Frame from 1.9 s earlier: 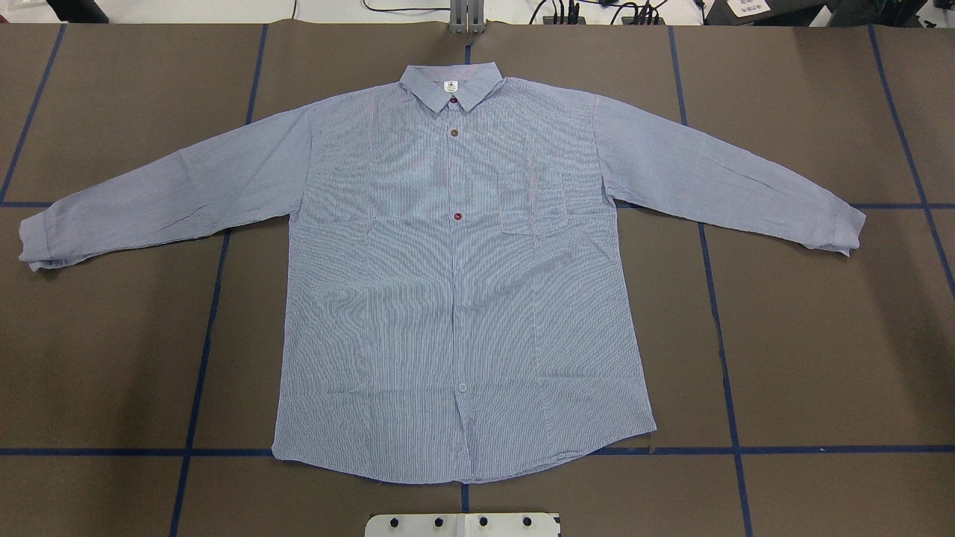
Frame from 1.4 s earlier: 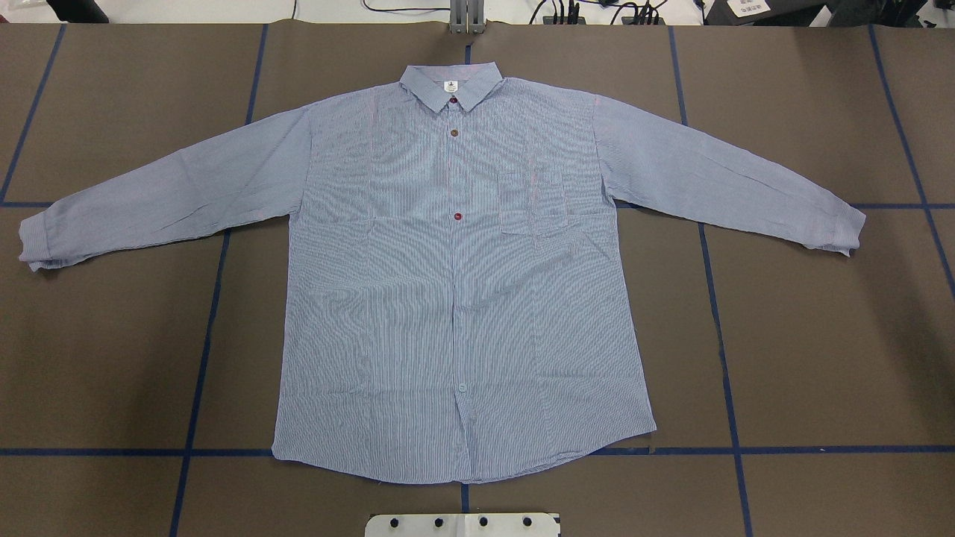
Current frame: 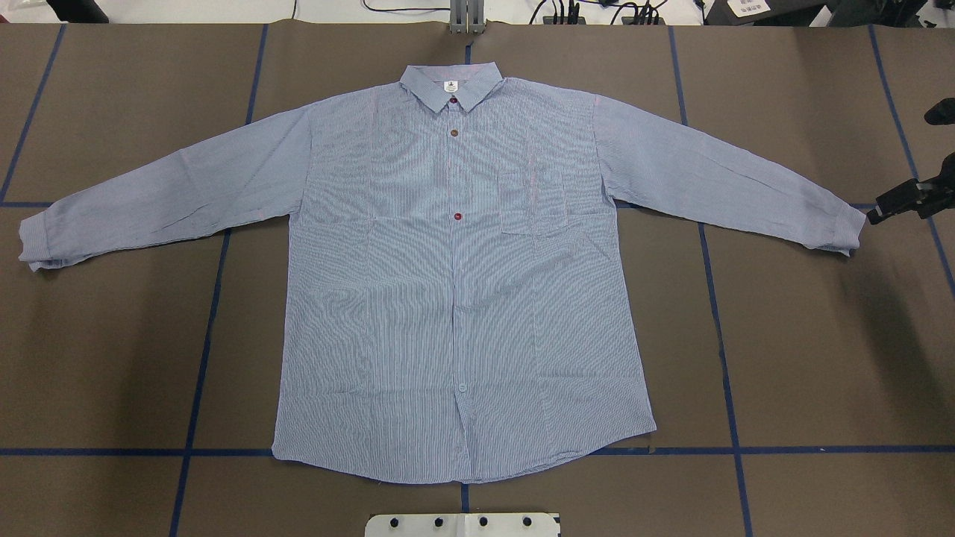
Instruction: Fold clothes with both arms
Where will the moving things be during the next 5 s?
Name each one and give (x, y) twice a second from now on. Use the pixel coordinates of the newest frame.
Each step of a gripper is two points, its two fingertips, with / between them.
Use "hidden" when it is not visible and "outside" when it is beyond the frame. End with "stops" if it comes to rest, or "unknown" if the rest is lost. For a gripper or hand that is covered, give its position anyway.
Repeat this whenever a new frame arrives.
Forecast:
robot's right gripper: (872, 219)/(918, 213) (836, 224)/(882, 221) (824, 232)/(869, 229) (823, 233)/(867, 230) (821, 240)/(866, 237) (823, 246)/(862, 244) (823, 244)/(854, 242) (831, 238)/(835, 238) (827, 207)/(830, 207) (779, 147)/(781, 147) (674, 95)/(677, 95)

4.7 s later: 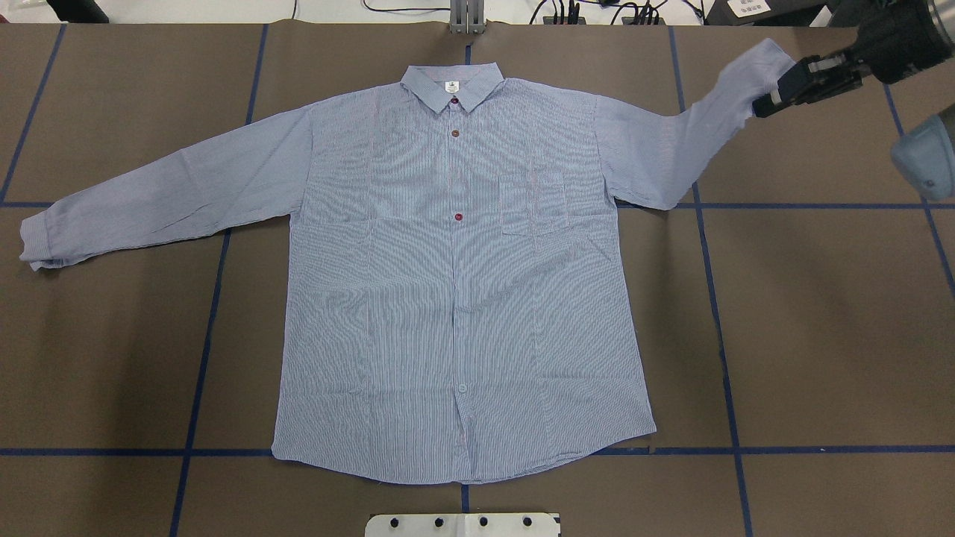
blue striped shirt: (449, 254) (438, 257) (429, 260) stops
robot's right gripper: (753, 114)/(756, 114) (623, 102)/(626, 102) (517, 103)/(520, 103) (473, 111)/(477, 111) (438, 134)/(442, 133) (398, 165)/(402, 165) (357, 182)/(378, 178) (343, 188)/(396, 177) (381, 153)/(434, 143) (467, 103)/(517, 94) (531, 98)/(578, 89)

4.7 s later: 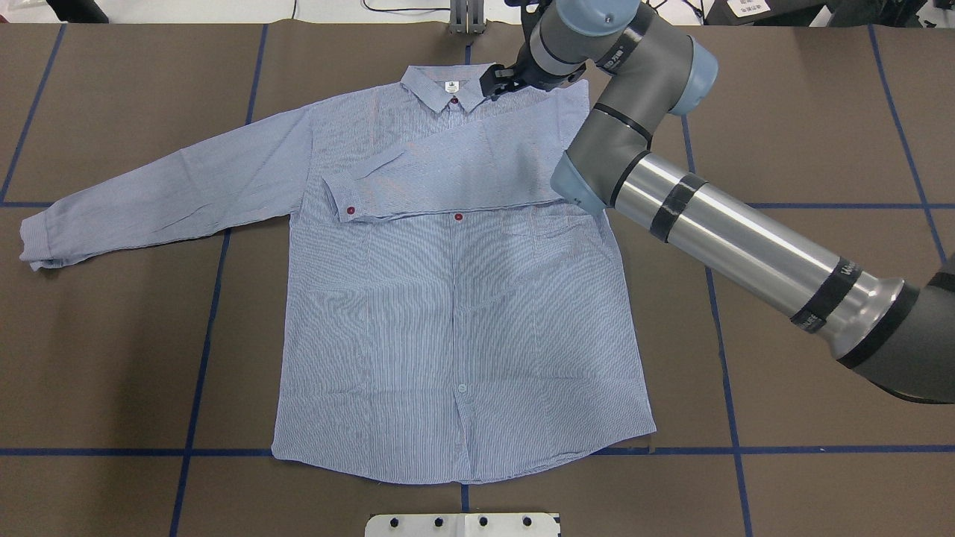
blue striped shirt: (425, 264) (425, 264) (425, 264) (425, 264) (425, 264) (426, 264) (435, 258) (444, 253) stops
robot's left gripper: outside outside outside outside outside outside outside outside outside outside/(17, 165) outside/(45, 186)
robot's right gripper: (493, 96)/(542, 88) (545, 98)/(592, 88) (567, 102)/(612, 92) (562, 108)/(596, 100) (569, 112)/(593, 107) (579, 106)/(589, 104) (588, 100)/(589, 100) (610, 92)/(611, 91) (590, 85)/(618, 77) (599, 75)/(647, 65) (637, 94)/(686, 87)

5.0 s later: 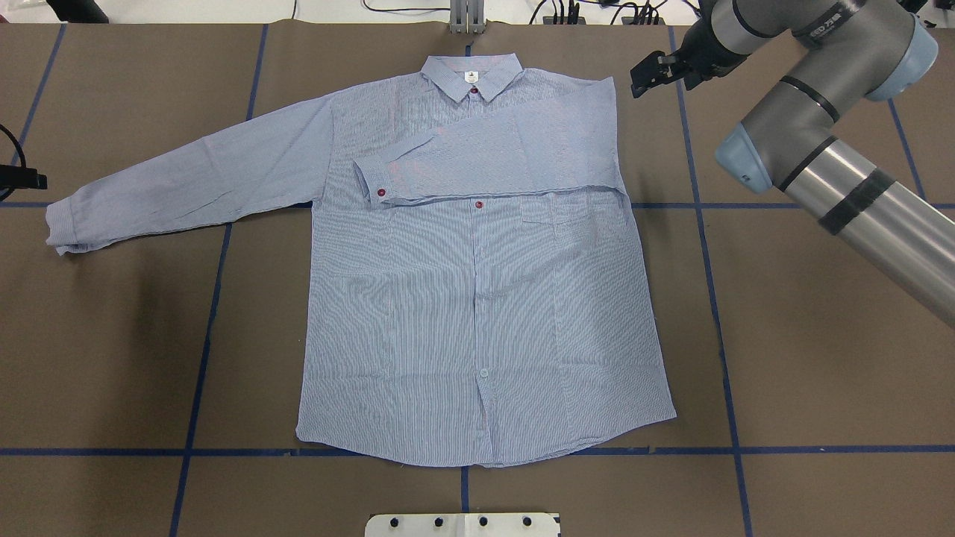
robot's left gripper: outside/(44, 184) (25, 214)/(78, 211) (35, 222)/(84, 219) (36, 224)/(80, 222) (36, 227)/(76, 225) (40, 233)/(78, 231) (48, 235)/(80, 234) (63, 233)/(72, 233) (74, 228)/(75, 228) (99, 214)/(100, 213) (131, 145)/(133, 145)
robot's right gripper: (635, 92)/(684, 85) (645, 99)/(695, 92) (646, 98)/(696, 91) (644, 98)/(694, 91) (643, 99)/(694, 91) (643, 100)/(694, 92) (644, 100)/(695, 92) (645, 101)/(696, 93) (649, 104)/(700, 96) (668, 119)/(721, 113) (710, 161)/(764, 156)

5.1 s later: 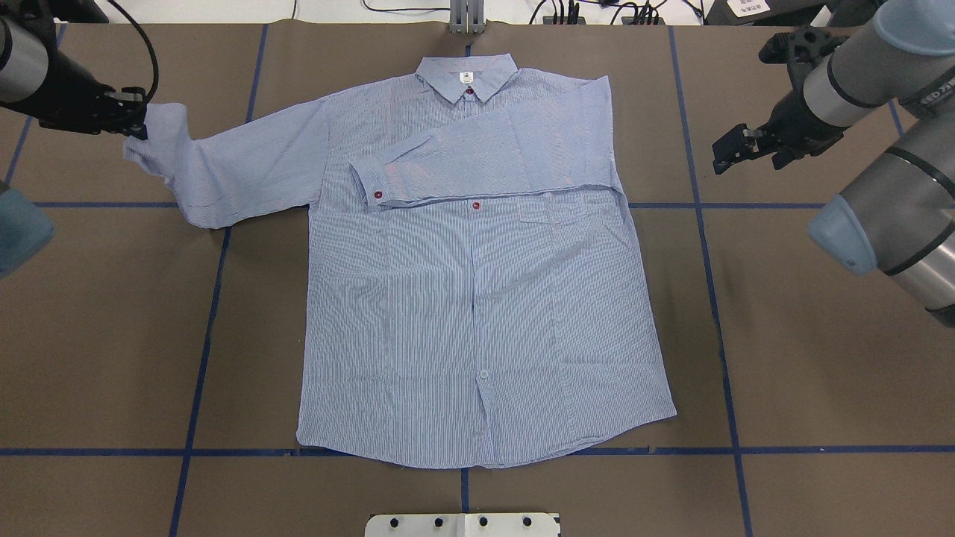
blue striped shirt: (452, 252) (462, 256) (472, 261) (480, 266) stops
robot's left gripper: (142, 133)/(144, 133) (231, 82)/(232, 81) (361, 55)/(362, 54) (431, 78)/(433, 78) (447, 106)/(448, 105) (492, 166)/(493, 166) (514, 199)/(516, 198) (521, 191)/(553, 176) (512, 193)/(565, 168) (441, 229)/(493, 205) (397, 251)/(454, 225)
robot's right gripper: (718, 169)/(772, 165) (751, 210)/(806, 205) (767, 226)/(822, 222) (768, 227)/(823, 224) (767, 227)/(823, 223) (765, 227)/(821, 223) (763, 227)/(819, 223) (760, 225)/(815, 221) (757, 225)/(812, 221) (714, 250)/(768, 250) (675, 329)/(730, 329)

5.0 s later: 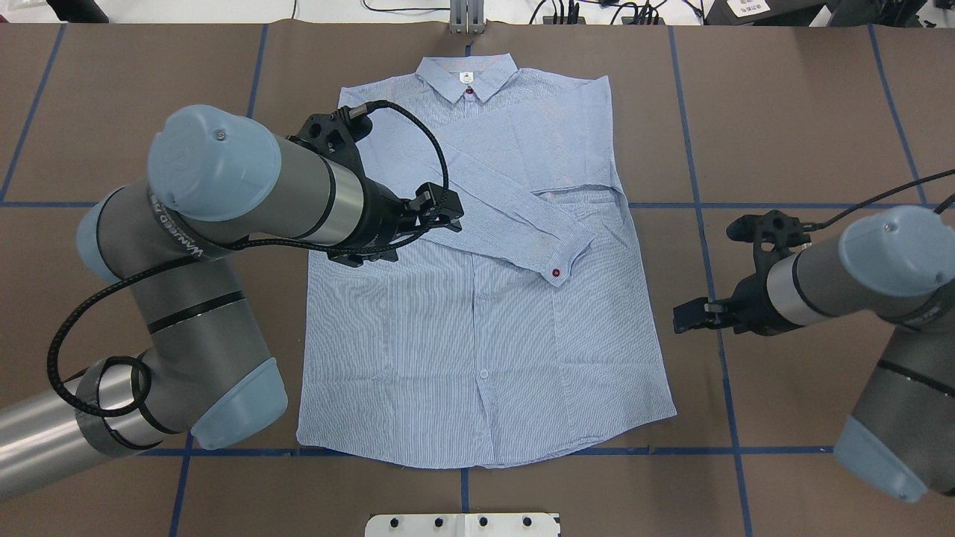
robot's left gripper: (398, 251)/(455, 224) (393, 253)/(451, 226) (392, 253)/(450, 226) (389, 254)/(447, 227) (387, 255)/(445, 228) (386, 255)/(445, 228) (385, 255)/(444, 228) (384, 256)/(442, 229) (359, 289)/(416, 265) (312, 363)/(369, 344) (289, 405)/(347, 388)
robot's right gripper: (679, 322)/(733, 323) (653, 380)/(706, 377) (651, 400)/(691, 397) (657, 406)/(682, 404) (659, 407)/(681, 405) (659, 410)/(681, 408) (659, 416)/(678, 414) (667, 415)/(668, 415) (661, 413)/(662, 413) (654, 413)/(655, 413) (650, 412)/(651, 412)

